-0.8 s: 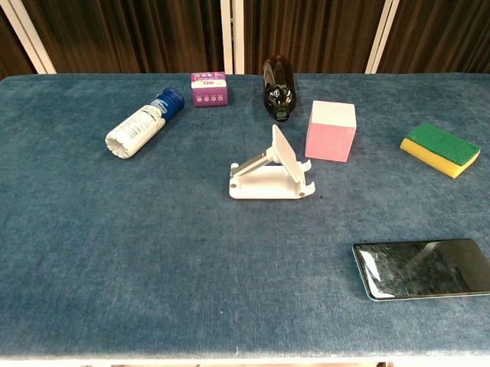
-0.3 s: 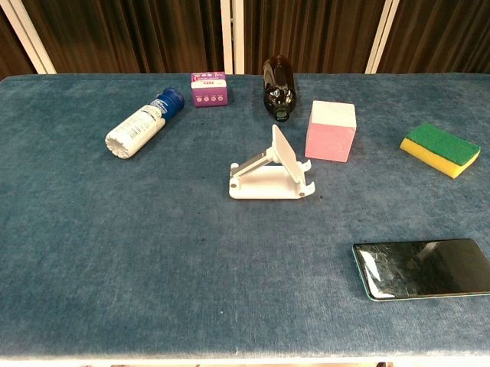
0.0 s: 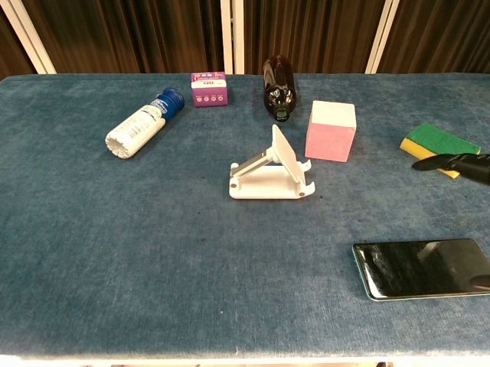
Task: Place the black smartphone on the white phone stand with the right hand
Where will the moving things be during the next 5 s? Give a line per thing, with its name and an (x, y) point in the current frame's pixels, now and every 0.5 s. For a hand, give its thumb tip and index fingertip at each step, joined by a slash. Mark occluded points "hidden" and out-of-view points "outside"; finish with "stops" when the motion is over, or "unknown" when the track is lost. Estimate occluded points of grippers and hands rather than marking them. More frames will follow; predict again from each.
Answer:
black smartphone: (425, 268) (425, 268) (424, 268) (420, 263) (410, 250) (393, 215) (345, 144) (298, 114) (283, 122) (283, 132) (282, 134)
black and silver robot hand: (470, 281)/(413, 166) (438, 315)/(382, 229) (420, 308)/(377, 235) (405, 297)/(371, 233) (395, 281)/(364, 219) (379, 242)/(351, 182) (333, 162)/(310, 106) (286, 124)/(273, 73) (271, 129)/(263, 82) (272, 138)/(262, 93) (274, 142)/(258, 95)

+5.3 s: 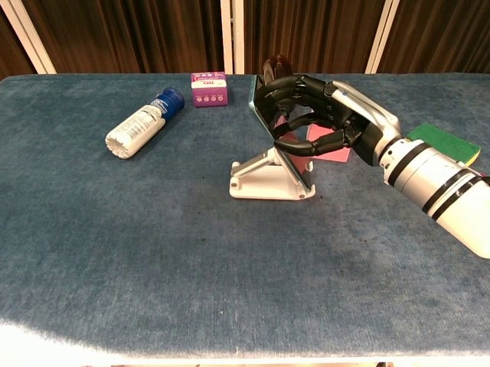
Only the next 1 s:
black and silver robot hand: (275, 144)/(257, 96) (313, 135)/(307, 50) outside

